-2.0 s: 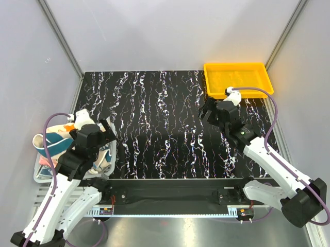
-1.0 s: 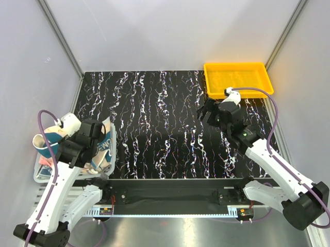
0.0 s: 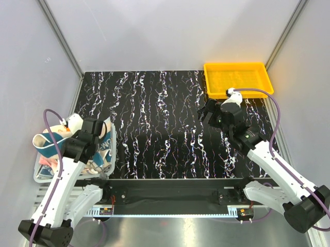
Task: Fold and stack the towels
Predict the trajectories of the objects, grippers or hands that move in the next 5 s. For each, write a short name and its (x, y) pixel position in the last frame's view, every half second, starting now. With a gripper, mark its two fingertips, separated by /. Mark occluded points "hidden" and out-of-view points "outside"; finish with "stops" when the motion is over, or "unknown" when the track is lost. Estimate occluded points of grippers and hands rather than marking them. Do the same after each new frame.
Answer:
teal and beige Doraemon towel: (75, 146) (100, 135) (125, 123) (146, 124) (157, 138) (169, 145) (174, 152) (177, 154) stops
robot's left gripper: (92, 143)/(92, 143) (116, 97)/(116, 97) (160, 78)/(160, 78) (191, 105)/(191, 105) (205, 159)/(205, 159) (231, 154)/(231, 154) (194, 180)/(200, 184) (147, 156)/(160, 150) (130, 156)/(142, 145) (124, 157)/(137, 144) (120, 153)/(131, 142)
robot's right gripper: (199, 111)/(215, 115) (200, 105)/(216, 109) (199, 92)/(216, 96) (215, 93)/(233, 99) (231, 97)/(250, 105) (242, 94)/(261, 103) (210, 100)/(227, 104) (167, 114)/(179, 113) (145, 122)/(154, 118) (140, 125)/(148, 120) (136, 128)/(142, 124)

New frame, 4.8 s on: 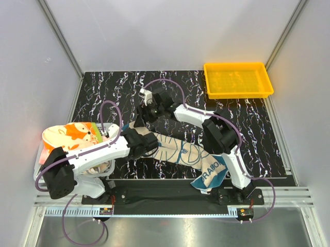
teal and beige Doraemon towel: (177, 154) (177, 154) (181, 131) (185, 108) (186, 94) (183, 110) (180, 126) (180, 130) stops
robot's left gripper: (120, 156)/(133, 142) (124, 145)/(124, 145) (135, 110)/(135, 110) (142, 55)/(142, 55) (137, 66)/(137, 66) (129, 44)/(129, 44) (136, 67)/(136, 67) (133, 84)/(143, 80) (137, 129)/(153, 124) (147, 165)/(163, 161) (152, 171)/(167, 167)
robot's right gripper: (135, 126)/(142, 122) (139, 126)/(139, 126) (165, 96)/(165, 96) (189, 47)/(189, 47) (205, 56)/(205, 56) (196, 45)/(196, 45) (174, 72)/(174, 72) (171, 83)/(181, 85) (198, 105)/(211, 109) (216, 143)/(227, 148) (218, 155)/(226, 161)

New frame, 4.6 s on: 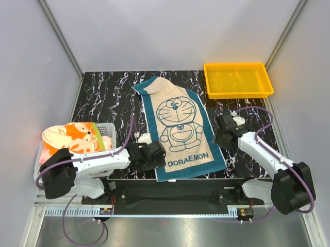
teal and beige Doraemon towel: (179, 131) (178, 130) (176, 130) (169, 134) (170, 148) stops
robot's left gripper: (147, 168)/(163, 163) (155, 170)/(167, 167) (159, 169)/(159, 169) (141, 169)/(141, 169) (128, 183)/(135, 181) (130, 127)/(144, 121) (136, 92)/(149, 88) (138, 94)/(150, 89) (146, 90)/(151, 88) (146, 91)/(146, 91) (138, 90)/(138, 90)
robot's right gripper: (216, 144)/(227, 149) (218, 156)/(225, 161) (218, 159)/(218, 159) (204, 168)/(204, 168) (202, 187)/(208, 189) (198, 116)/(206, 120) (194, 95)/(199, 98) (185, 92)/(191, 95) (178, 94)/(184, 97) (179, 95)/(185, 98) (178, 99)/(185, 101)

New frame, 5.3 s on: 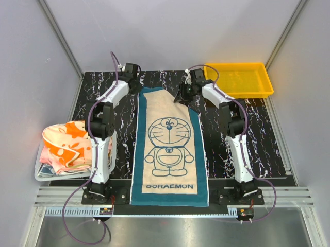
teal and beige Doraemon towel: (169, 150) (169, 151) (169, 157) (169, 161) stops
robot's left gripper: (139, 91)/(139, 91) (138, 95)/(138, 95) (131, 118)/(131, 118) (131, 126)/(131, 126) stops
robot's right gripper: (175, 102)/(178, 103) (178, 105)/(178, 105) (167, 132)/(167, 132) (163, 132)/(169, 130) (163, 120)/(169, 119) (157, 132)/(165, 129) (160, 118)/(166, 117) (156, 123)/(162, 121) (158, 123)/(162, 122) (161, 123)/(161, 123) (157, 121)/(162, 120)

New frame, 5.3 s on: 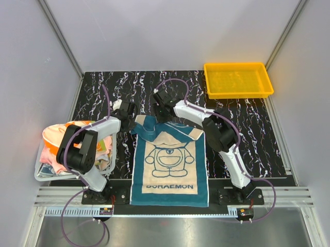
teal and beige Doraemon towel: (169, 161) (169, 161) (169, 159) (169, 150) (168, 132) (166, 112) (166, 117) (166, 128) (166, 136) stops
robot's left gripper: (131, 127)/(131, 127) (131, 127)/(131, 127) (132, 122)/(132, 122) (136, 86)/(136, 86) (140, 65)/(140, 65) (139, 49)/(139, 49) (137, 67)/(137, 67) (137, 97)/(137, 97) (135, 123)/(135, 123) (134, 132)/(134, 132) (133, 133)/(133, 133)
robot's right gripper: (157, 123)/(162, 122) (163, 121)/(163, 121) (166, 117)/(166, 117) (186, 88)/(186, 88) (192, 59)/(192, 59) (198, 50)/(198, 50) (196, 67)/(196, 67) (196, 100)/(196, 100) (194, 128)/(194, 128) (195, 135)/(195, 135) (197, 139)/(197, 139)

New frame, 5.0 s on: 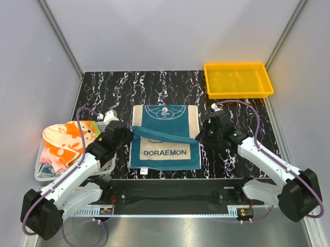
robot's left gripper: (133, 133)/(133, 133) (132, 137)/(132, 137) (132, 145)/(132, 145) (130, 142)/(130, 142) (128, 151)/(131, 150) (128, 153)/(137, 150) (136, 142)/(144, 139) (146, 142)/(153, 141) (143, 149)/(150, 147) (139, 153)/(145, 151) (133, 156)/(139, 154)
robot's right gripper: (197, 139)/(197, 139) (197, 140)/(197, 140) (197, 147)/(197, 147) (198, 141)/(198, 141) (198, 153)/(200, 153) (198, 154)/(204, 155) (200, 153)/(201, 153) (198, 161)/(198, 161) (193, 165)/(194, 165) (191, 166)/(191, 166) (187, 165)/(188, 165)

